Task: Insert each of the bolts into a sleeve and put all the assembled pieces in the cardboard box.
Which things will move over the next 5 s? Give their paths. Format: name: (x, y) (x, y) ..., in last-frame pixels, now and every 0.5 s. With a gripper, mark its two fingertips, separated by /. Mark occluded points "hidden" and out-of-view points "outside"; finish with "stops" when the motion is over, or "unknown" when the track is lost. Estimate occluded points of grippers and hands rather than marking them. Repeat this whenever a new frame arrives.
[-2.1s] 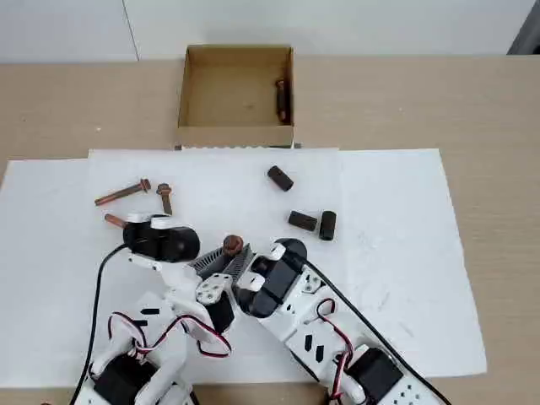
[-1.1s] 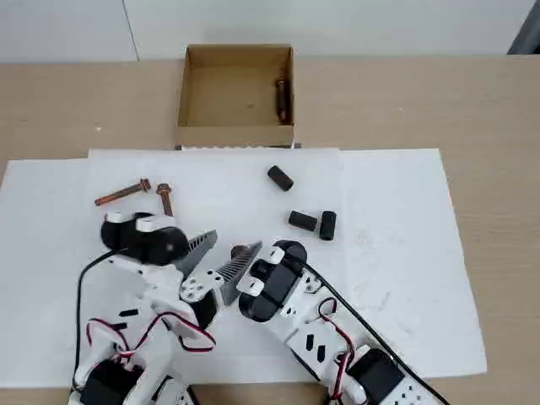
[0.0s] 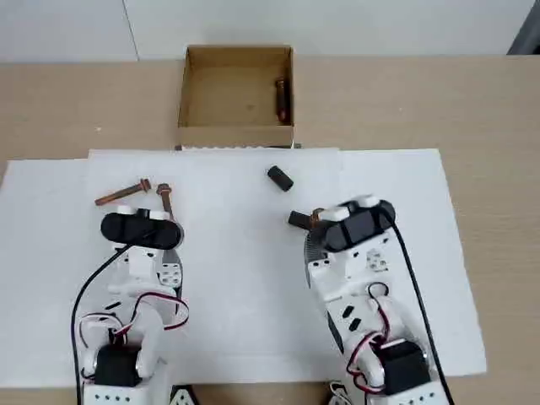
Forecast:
copper-colored flange bolt: (321, 227) (300, 155) (270, 99) (257, 96) hidden hidden hidden hidden hidden hidden hidden
black cylindrical sleeve: (322, 230) (301, 159) (270, 100) (257, 96) hidden hidden hidden hidden hidden hidden hidden
right gripper: (312, 232)/(330, 224) (292, 161)/(310, 154) (262, 104)/(279, 98) (249, 101)/(265, 94) (252, 108)/(271, 100) (257, 117)/(279, 108) (263, 141)/(285, 133) (267, 167)/(290, 157) (268, 181)/(291, 169) (269, 183)/(291, 171) (276, 186)/(290, 174)

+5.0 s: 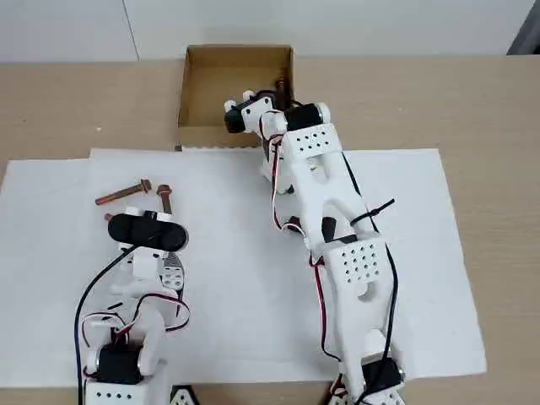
left gripper: (169, 230)/(176, 231) (169, 230)/(176, 231) (164, 230)/(172, 232) (157, 230)/(165, 232) (142, 214)/(153, 216) (145, 173)/(161, 174) (149, 190)/(169, 189) (149, 199)/(173, 197) (148, 202)/(174, 199) (154, 207)/(176, 206) (159, 202)/(174, 201)
right gripper: (276, 186)/(290, 174) (277, 155)/(292, 146) (299, 189)/(315, 182) (322, 223)/(339, 216) (347, 245)/(363, 240) (372, 244)/(388, 240) (377, 248)/(394, 244) stops

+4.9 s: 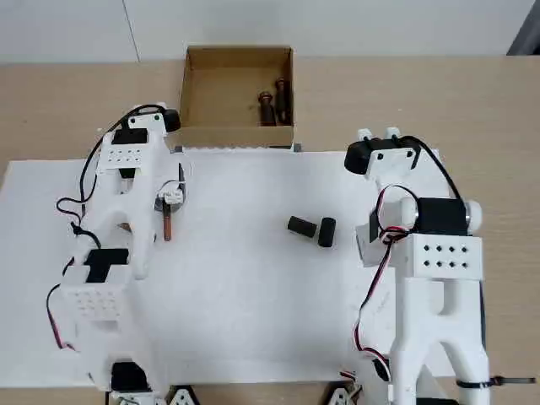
copper-colored flange bolt: (167, 212) (165, 181) (163, 150) (161, 159) (159, 209) (161, 221) (177, 217) (205, 213) (219, 220) (228, 224) (232, 227)
black cylindrical sleeve: hidden hidden hidden (404, 222) (413, 218) (351, 225) (281, 238) (246, 263) (249, 256) (252, 254) (255, 252)
left gripper: (159, 208)/(175, 208) (158, 177)/(173, 177) (156, 145)/(171, 146) (154, 153)/(171, 156) (154, 194)/(170, 196) (154, 207)/(171, 206) (167, 209)/(185, 206) (193, 207)/(209, 200) (206, 212)/(222, 205) (214, 215)/(233, 210) (220, 217)/(238, 212)
right gripper: (379, 249)/(396, 245) (380, 246)/(399, 242) (381, 243)/(402, 239) (393, 229)/(414, 225) (402, 223)/(422, 219) (341, 230)/(360, 222) (273, 243)/(289, 232) (239, 269)/(253, 256) (241, 262)/(256, 248) (244, 260)/(260, 246) (246, 258)/(262, 243)

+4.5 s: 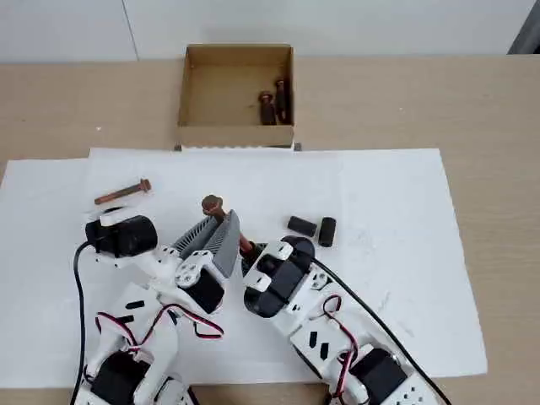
copper-colored flange bolt: (228, 224) (232, 227) (236, 230) (240, 232) (251, 238) (253, 241) (258, 248) (267, 244) (305, 228) (305, 195) (281, 131)
black cylindrical sleeve: (252, 254) (255, 252) (257, 250) (259, 248) (259, 248) (258, 247) (259, 250) (268, 246) (306, 231) (305, 197) (281, 132)
left gripper: (214, 215)/(233, 210) (220, 217)/(238, 212) (225, 219)/(242, 214) (230, 221)/(247, 216) (240, 229)/(261, 227) (238, 231)/(272, 233) (235, 222)/(269, 230) (216, 207)/(237, 212) (172, 209)/(179, 210) (170, 217)/(179, 219) (167, 219)/(176, 221)
right gripper: (244, 260)/(260, 246) (246, 258)/(262, 243) (249, 255)/(265, 240) (251, 253)/(267, 237) (251, 254)/(267, 238) (250, 253)/(266, 237) (251, 254)/(267, 238) (259, 251)/(275, 236) (294, 234)/(315, 224) (293, 199)/(314, 191) (271, 136)/(290, 129)

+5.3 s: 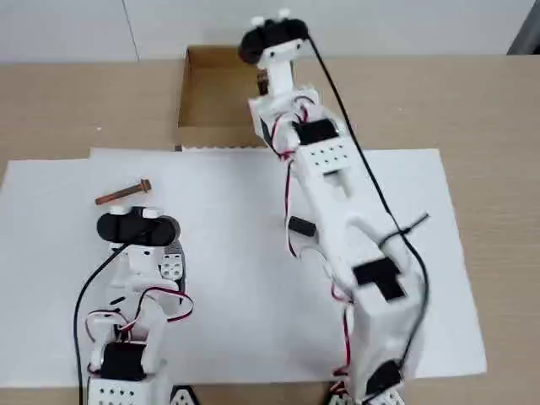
copper-colored flange bolt: (267, 93) hidden hidden hidden (251, 105) hidden hidden (251, 105) stops
black cylindrical sleeve: (267, 93) hidden hidden hidden (251, 106) hidden hidden (251, 106) stops
right gripper: (258, 99)/(275, 92) (250, 104)/(267, 97) (242, 109)/(259, 101) (245, 116)/(264, 107) (251, 125)/(273, 114) (258, 170)/(279, 155) (273, 205)/(292, 186) (291, 235)/(306, 212) (296, 237)/(308, 214) (300, 235)/(308, 218) (301, 232)/(309, 217)

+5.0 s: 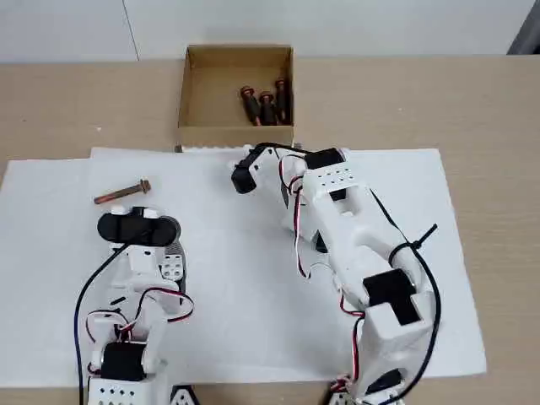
left gripper: (165, 220)/(174, 222) (166, 221)/(174, 222) (163, 222)/(172, 224) (147, 229)/(156, 230) (130, 198)/(142, 202) (116, 182)/(129, 194) (107, 187)/(121, 208) (109, 184)/(121, 205) (117, 182)/(125, 197) (123, 182)/(128, 193) (127, 184)/(132, 195)
right gripper: (301, 232)/(309, 217) (311, 233)/(320, 217) (325, 239)/(334, 223) (354, 264)/(362, 247) stops

